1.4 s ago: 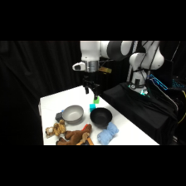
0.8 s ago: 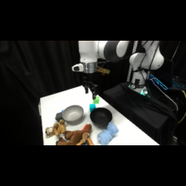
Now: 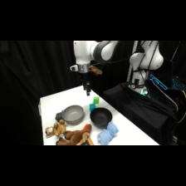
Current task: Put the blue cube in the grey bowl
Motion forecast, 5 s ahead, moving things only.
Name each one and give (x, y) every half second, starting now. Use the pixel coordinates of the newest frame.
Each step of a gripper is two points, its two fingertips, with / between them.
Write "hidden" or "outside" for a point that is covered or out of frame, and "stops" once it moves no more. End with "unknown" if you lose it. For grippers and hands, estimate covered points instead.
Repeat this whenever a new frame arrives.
teal blue cube: (93, 108) (93, 108) (93, 108) (93, 108) (93, 108) (93, 108) (93, 108) (92, 108) (92, 102) (90, 96) (85, 95)
gripper: (85, 89)/(88, 95) (85, 93)/(87, 99) (86, 98)/(88, 104) (89, 100)/(90, 107) (90, 103)/(92, 109) (90, 105)/(92, 111) (90, 105)/(91, 111) (90, 106)/(90, 110) (89, 102)/(90, 105) (87, 95)/(88, 98) (81, 95)/(82, 98)

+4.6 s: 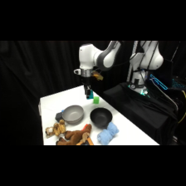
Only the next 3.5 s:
teal blue cube: (90, 95) (83, 96) (74, 99) (70, 102) (71, 105) (72, 110) (72, 114) (72, 114)
gripper: (86, 94)/(88, 98) (79, 95)/(80, 99) (71, 98)/(71, 103) (67, 101)/(67, 106) (68, 104)/(69, 109) (69, 108)/(69, 113) (67, 105)/(67, 112) (67, 96)/(68, 103)

